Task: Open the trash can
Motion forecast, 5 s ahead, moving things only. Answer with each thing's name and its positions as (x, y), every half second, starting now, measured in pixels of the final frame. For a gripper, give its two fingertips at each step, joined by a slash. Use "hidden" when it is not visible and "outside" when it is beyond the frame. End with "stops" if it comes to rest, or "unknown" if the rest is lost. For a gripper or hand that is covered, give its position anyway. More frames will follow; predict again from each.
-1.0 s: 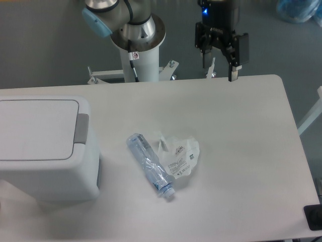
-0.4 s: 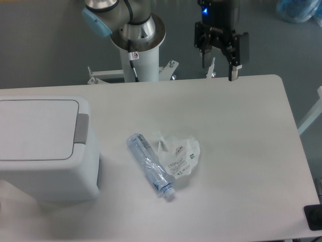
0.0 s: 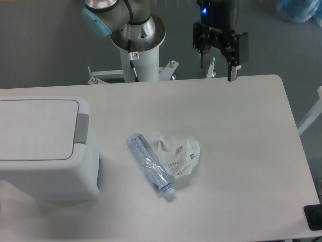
white trash can lid: (38, 130) (38, 130) (38, 130) (38, 130) (38, 130) (38, 130) (38, 130) (38, 130) (38, 130) (21, 114) (4, 109)
gripper: (233, 79)/(208, 67) (221, 83)/(192, 73) (190, 104)/(152, 95) (157, 126)/(117, 120) (141, 132)/(102, 125) (131, 138)/(93, 130) (123, 142)/(86, 133) (123, 142)/(86, 133) stops

